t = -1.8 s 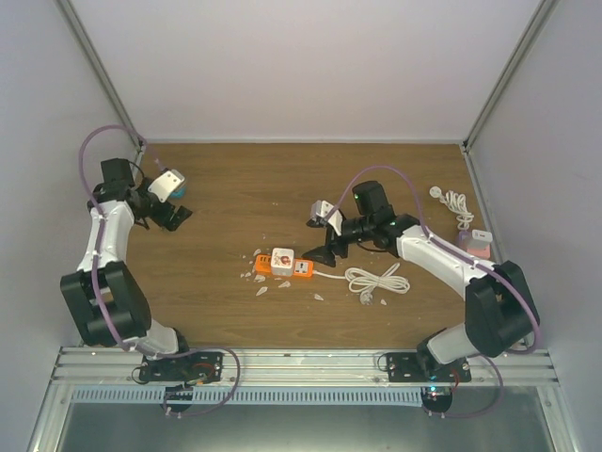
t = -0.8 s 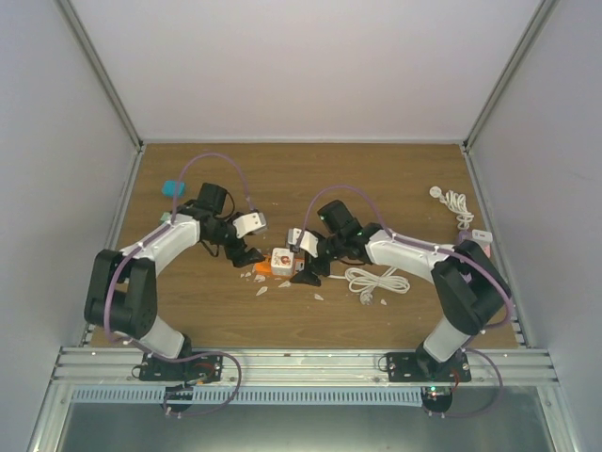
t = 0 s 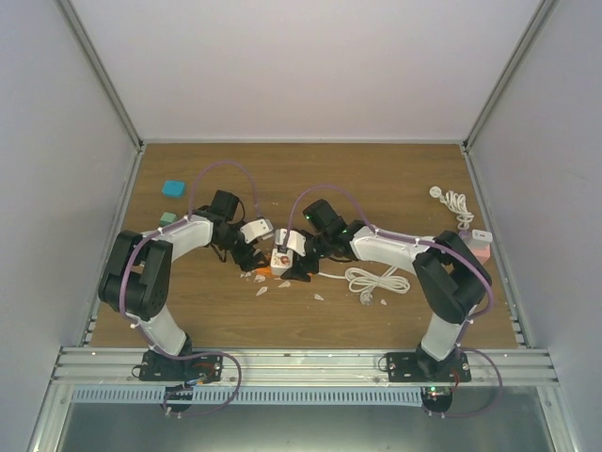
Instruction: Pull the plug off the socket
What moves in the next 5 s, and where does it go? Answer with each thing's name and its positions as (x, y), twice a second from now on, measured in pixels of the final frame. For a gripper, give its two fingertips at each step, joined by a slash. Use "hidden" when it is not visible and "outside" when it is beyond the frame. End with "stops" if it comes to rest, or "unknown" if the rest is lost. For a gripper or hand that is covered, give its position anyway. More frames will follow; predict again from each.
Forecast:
white cube adapter: (281, 262) (281, 261) (281, 261) (280, 257) (281, 247) (288, 226) (296, 195) (296, 184) (294, 185) (293, 189) (264, 196)
robot's left gripper: (257, 243)/(268, 265) (258, 244)/(268, 264) (258, 244)/(269, 264) (260, 244)/(270, 264) (258, 242)/(270, 263) (245, 200)/(262, 227) (247, 174)/(267, 207) (266, 178)/(285, 212) (276, 175)/(295, 206) (287, 178)/(299, 199) (260, 185)/(273, 204)
robot's right gripper: (282, 277)/(284, 249) (279, 273)/(280, 250) (279, 271)/(281, 251) (277, 265)/(279, 245) (277, 262)/(279, 241) (294, 232)/(299, 213) (295, 196)/(305, 180) (292, 183)/(303, 174) (290, 185)/(299, 181) (291, 185)/(299, 183) (295, 190)/(310, 181)

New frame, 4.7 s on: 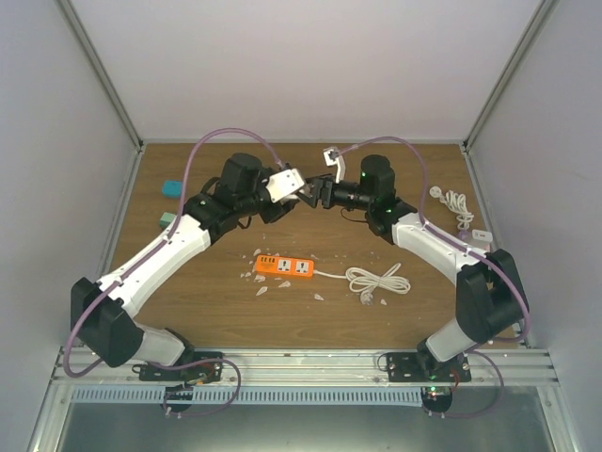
white cube adapter: (293, 189) (237, 202) (182, 245) (170, 260) (168, 266) stops
orange power strip: (284, 266) (284, 266) (284, 266) (284, 266) (284, 266) (284, 266) (284, 265) (304, 249) (326, 210) (351, 186) (352, 185)
robot's left gripper: (284, 180)/(296, 200) (226, 197)/(241, 213) (169, 242)/(187, 253) (156, 261)/(173, 270) (157, 268)/(174, 276) (154, 265)/(178, 277) (147, 246)/(175, 261) (146, 237)/(176, 252) (147, 229)/(177, 245) (149, 229)/(179, 244) (149, 222)/(178, 238)
robot's right gripper: (290, 186)/(301, 183) (298, 203)/(311, 184) (324, 246)/(333, 215) (353, 280)/(357, 249) (367, 296)/(370, 266) (363, 295)/(365, 269) (357, 273)/(358, 260) (362, 227)/(363, 218) (381, 190)/(383, 180) (411, 178)/(416, 164) (413, 184)/(423, 159)

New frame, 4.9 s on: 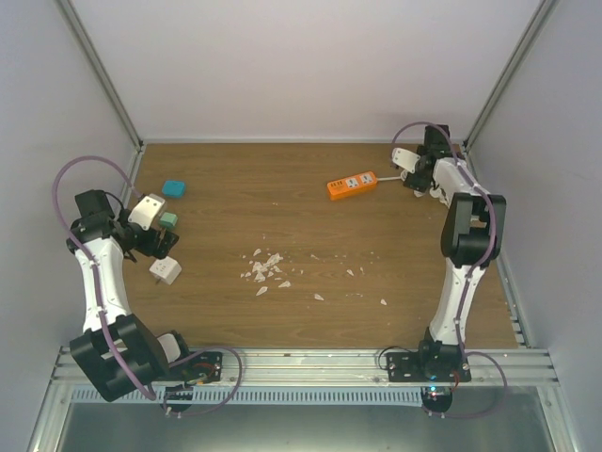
purple power strip: hidden (468, 256) hidden hidden (468, 256) (468, 256) (468, 256) hidden hidden (449, 260) (421, 268)
robot's right gripper: (411, 184)/(421, 159) (436, 196)/(448, 171) (436, 210)/(447, 187) (438, 201)/(445, 187) (437, 205)/(440, 198) (429, 216)/(431, 213) (421, 222)/(432, 193) (423, 217)/(431, 197) (418, 216)/(422, 206) (385, 233)/(387, 223) (344, 261)/(344, 250)

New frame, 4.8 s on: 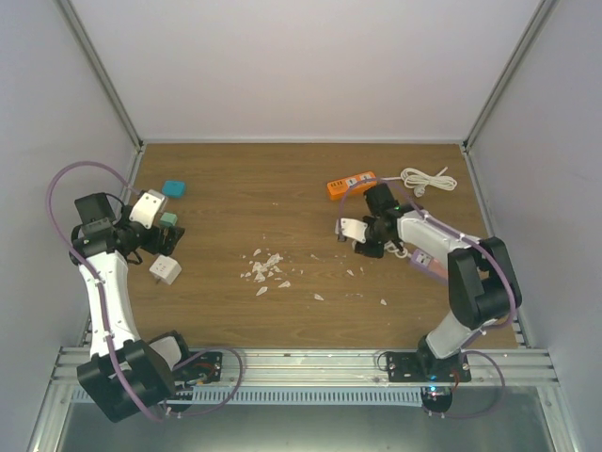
purple power strip: (434, 268) (394, 268) (356, 268) (348, 267) (348, 266) (348, 266) (348, 266) (343, 268) (329, 271) (321, 273) (320, 273)
pink cube adapter: (440, 263) (399, 262) (359, 261) (351, 259) (351, 259) (351, 259) (351, 259) (346, 260) (331, 262) (323, 263) (322, 264)
small white charger plug: hidden hidden (361, 254) (353, 252) (353, 251) (353, 251) (353, 251) (348, 253) (331, 256) (323, 257) (322, 258)
robot's left gripper: (152, 215)/(183, 230) (150, 215)/(183, 231) (157, 219)/(188, 236) (163, 216)/(190, 234) (199, 207)/(220, 230) (269, 211)/(278, 240) (288, 217)/(295, 245) (285, 224)/(291, 254) (296, 235)/(297, 263) (316, 246)/(315, 272) (321, 250)/(320, 274)
robot's right gripper: (357, 251)/(358, 241) (313, 267)/(314, 257) (268, 260)/(269, 249) (254, 258)/(256, 232) (296, 237)/(300, 201) (351, 258)/(359, 223) (363, 274)/(370, 243) (353, 272)/(355, 250) (335, 274)/(335, 253) (325, 277)/(324, 252) (326, 278)/(325, 256)

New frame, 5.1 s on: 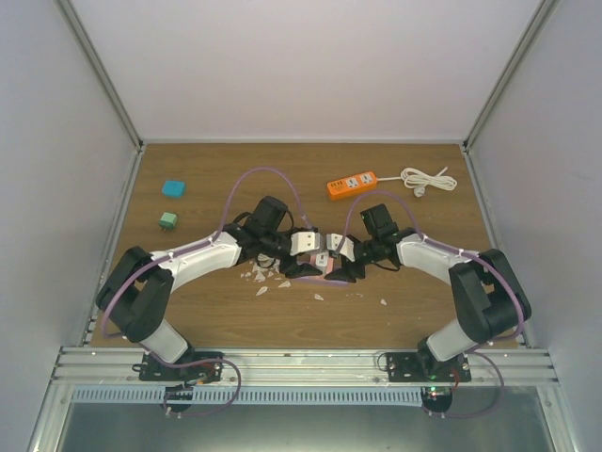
small white charger plug: (322, 258) (323, 258) (322, 258) (321, 258) (318, 259) (318, 259) (318, 259) (318, 259) (318, 258) (318, 255) (301, 243)
robot's left gripper: (322, 251)/(321, 274) (323, 253)/(323, 270) (322, 253)/(322, 270) (322, 253)/(322, 270) (319, 253)/(319, 270) (318, 254)/(318, 271) (317, 253)/(317, 270) (318, 254)/(318, 271) (319, 251)/(318, 268) (317, 249)/(317, 267) (303, 237)/(303, 255)
robot's right gripper: (326, 277)/(325, 256) (326, 277)/(325, 256) (325, 277)/(324, 256) (325, 277)/(324, 256) (323, 278)/(323, 257) (323, 278)/(321, 257) (322, 278)/(321, 257) (322, 278)/(321, 257) (322, 278)/(321, 257) (323, 277)/(322, 255) (324, 273)/(324, 241)

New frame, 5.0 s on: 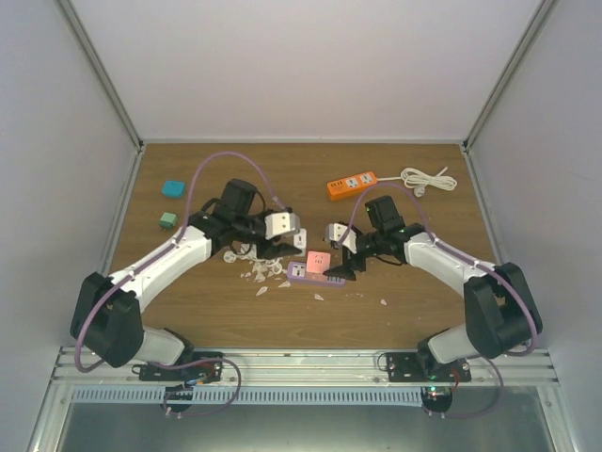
small white charger plug: (299, 242) (226, 205) (200, 221) (192, 227) stops
robot's left gripper: (299, 233)/(300, 251) (222, 198)/(231, 212) (192, 214)/(203, 223) (184, 219)/(196, 227) (183, 223)/(196, 231) (182, 209)/(205, 225) (187, 176)/(212, 197) (253, 189)/(265, 222) (305, 238)/(304, 270) (313, 250)/(310, 282) (317, 255)/(315, 280)
robot's right gripper: (325, 273)/(325, 240) (327, 261)/(330, 226) (328, 260)/(333, 223) (329, 263)/(333, 228) (329, 264)/(334, 228) (330, 255)/(341, 221) (330, 252)/(342, 218) (345, 248)/(357, 214) (350, 280)/(355, 246) (342, 288)/(344, 254) (339, 289)/(339, 264)

